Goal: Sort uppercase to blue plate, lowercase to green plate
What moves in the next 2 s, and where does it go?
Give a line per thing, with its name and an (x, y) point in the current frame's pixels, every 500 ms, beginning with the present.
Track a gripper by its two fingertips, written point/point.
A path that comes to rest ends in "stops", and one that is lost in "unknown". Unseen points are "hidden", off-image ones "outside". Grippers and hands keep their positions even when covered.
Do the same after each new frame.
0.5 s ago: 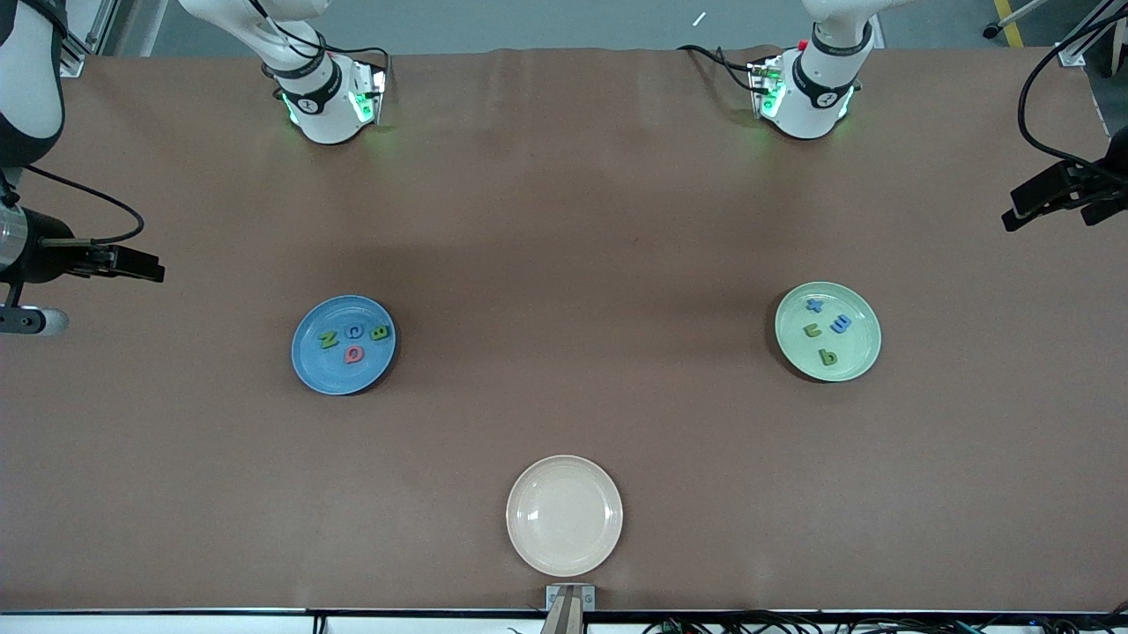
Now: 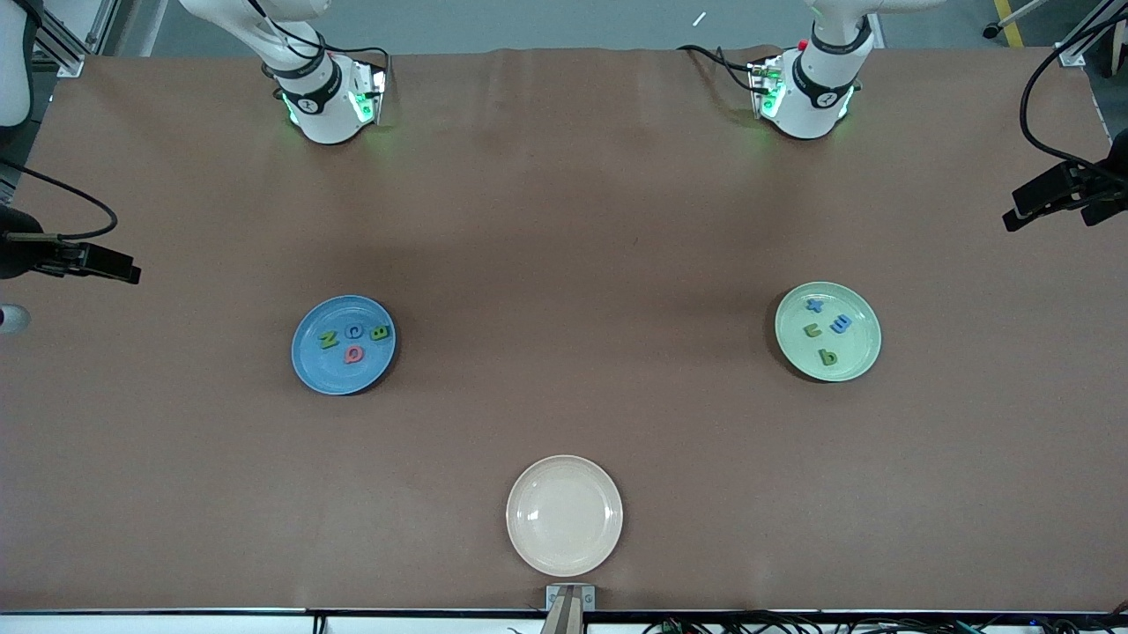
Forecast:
robot's right gripper: (70, 272)/(138, 277) (59, 271)/(128, 278) (63, 271)/(131, 276) (62, 263)/(131, 269) (52, 224)/(122, 229)

